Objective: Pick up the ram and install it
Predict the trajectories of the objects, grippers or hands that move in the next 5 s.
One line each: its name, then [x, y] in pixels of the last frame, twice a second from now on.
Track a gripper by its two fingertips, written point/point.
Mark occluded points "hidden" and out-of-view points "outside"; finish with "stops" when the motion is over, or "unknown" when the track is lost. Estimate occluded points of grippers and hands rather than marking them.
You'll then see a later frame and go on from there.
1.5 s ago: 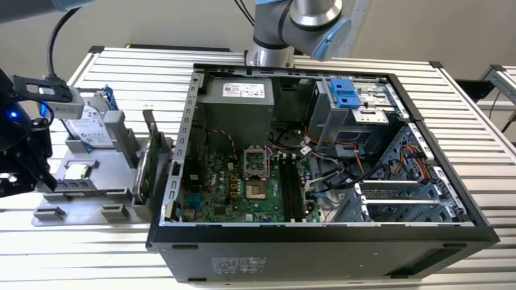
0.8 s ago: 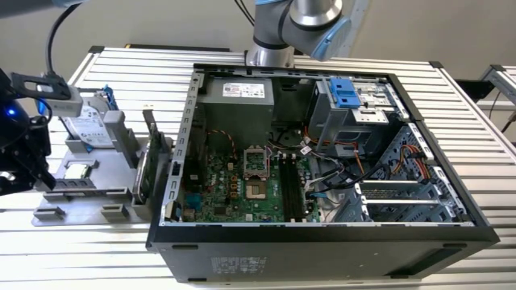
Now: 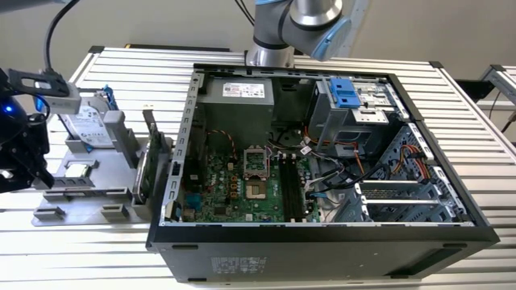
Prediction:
RAM stick: [48, 182] [47, 181] [46, 180] [46, 180] [46, 180] [45, 180] [44, 178] [42, 176] stops
gripper: [45, 186]/[45, 186] [44, 185]/[44, 185] [43, 184]/[43, 184] [43, 183]/[43, 183] [43, 183]/[43, 183] [42, 183]/[42, 183] [41, 182]/[41, 182] [40, 180]/[40, 180] stops

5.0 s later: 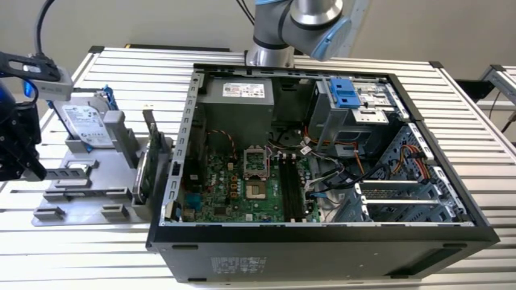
RAM stick: [40, 173] [39, 173] [38, 172] [37, 170] [36, 169] [35, 168] [34, 167] [33, 165] [32, 164] stops
gripper: [37, 178]/[37, 178] [36, 177]/[36, 177] [35, 176]/[35, 176] [34, 174]/[34, 174] [32, 173]/[32, 173] [31, 172]/[31, 172] [30, 171]/[30, 171] [29, 169]/[29, 169] [27, 168]/[27, 168] stops

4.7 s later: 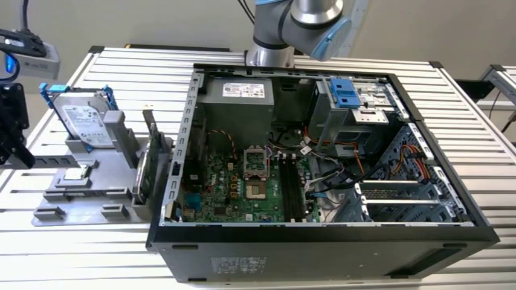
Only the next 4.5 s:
RAM stick: [30, 162] [29, 161] [28, 160] [27, 159] [27, 158] [26, 157] [24, 155] [23, 154] stops
gripper: [25, 165]/[25, 165] [24, 164]/[24, 164] [23, 163]/[23, 163] [23, 163]/[23, 163] [22, 162]/[22, 162] [20, 161]/[20, 161] [19, 159]/[19, 159] [18, 158]/[18, 158] stops

